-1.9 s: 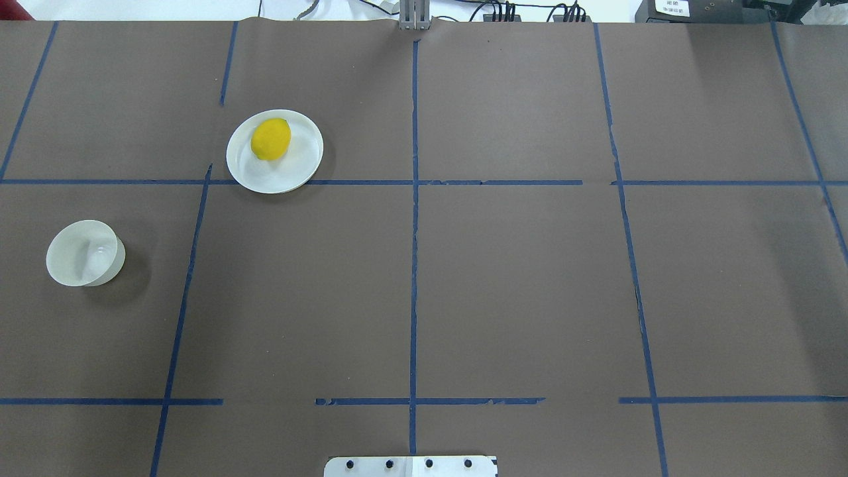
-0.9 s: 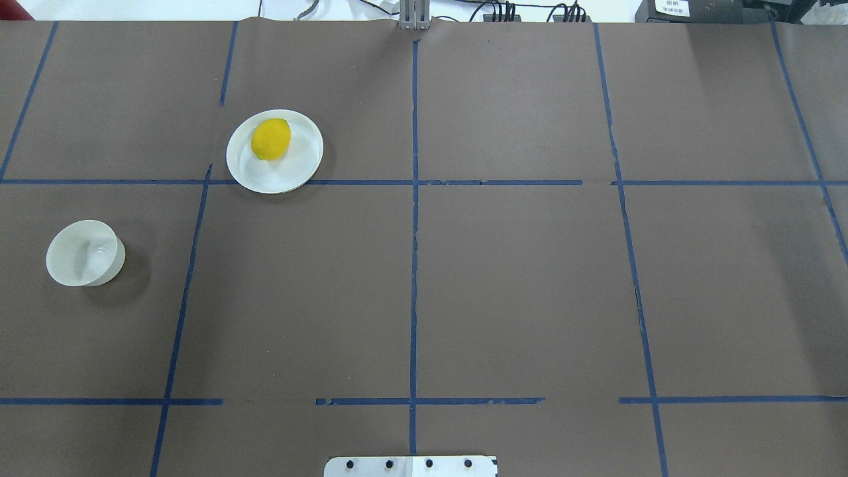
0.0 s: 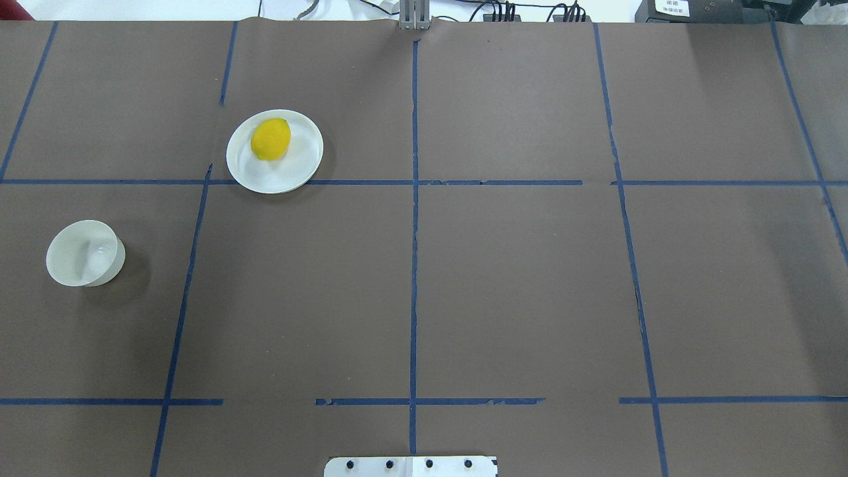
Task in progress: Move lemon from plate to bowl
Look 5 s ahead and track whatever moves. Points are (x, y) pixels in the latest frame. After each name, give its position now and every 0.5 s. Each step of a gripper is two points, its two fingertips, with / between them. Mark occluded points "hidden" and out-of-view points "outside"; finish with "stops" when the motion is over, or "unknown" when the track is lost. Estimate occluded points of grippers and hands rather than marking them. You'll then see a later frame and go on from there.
yellow lemon: (270, 139) (270, 139) (270, 139) (270, 139) (271, 139) (272, 140) (273, 140) (257, 139) (162, 176) (84, 233) (68, 246)
black robot gripper: outside (122, 180)/(174, 175) (168, 164)/(219, 161) (221, 143)/(270, 145) (245, 136)/(291, 140) (249, 139)/(292, 143) (254, 142)/(294, 147) (239, 141)/(279, 147) (143, 180)/(188, 184) (63, 237)/(111, 241) (47, 250)/(96, 254)

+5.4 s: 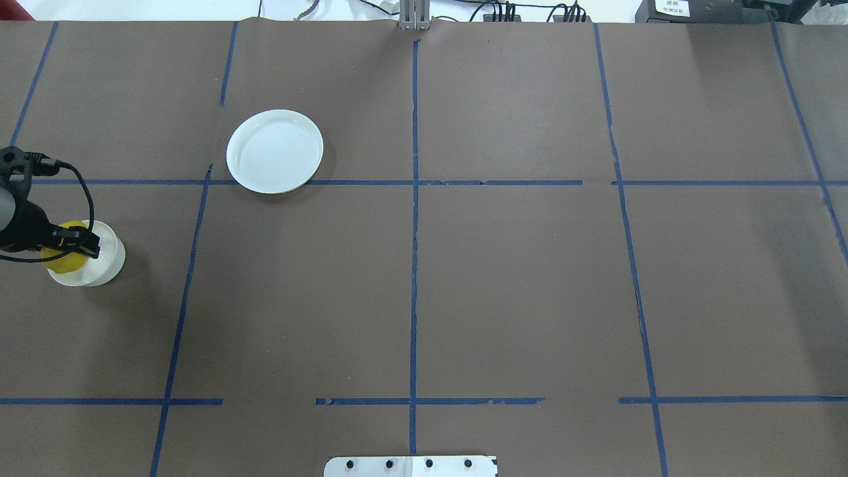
yellow lemon: (66, 248) (68, 248) (77, 256) (89, 262) stops
black robot gripper: (46, 250)/(95, 256) (45, 250)/(98, 256) (42, 250)/(101, 255) (34, 245)/(97, 249) (3, 225)/(40, 229) outside outside outside outside outside outside

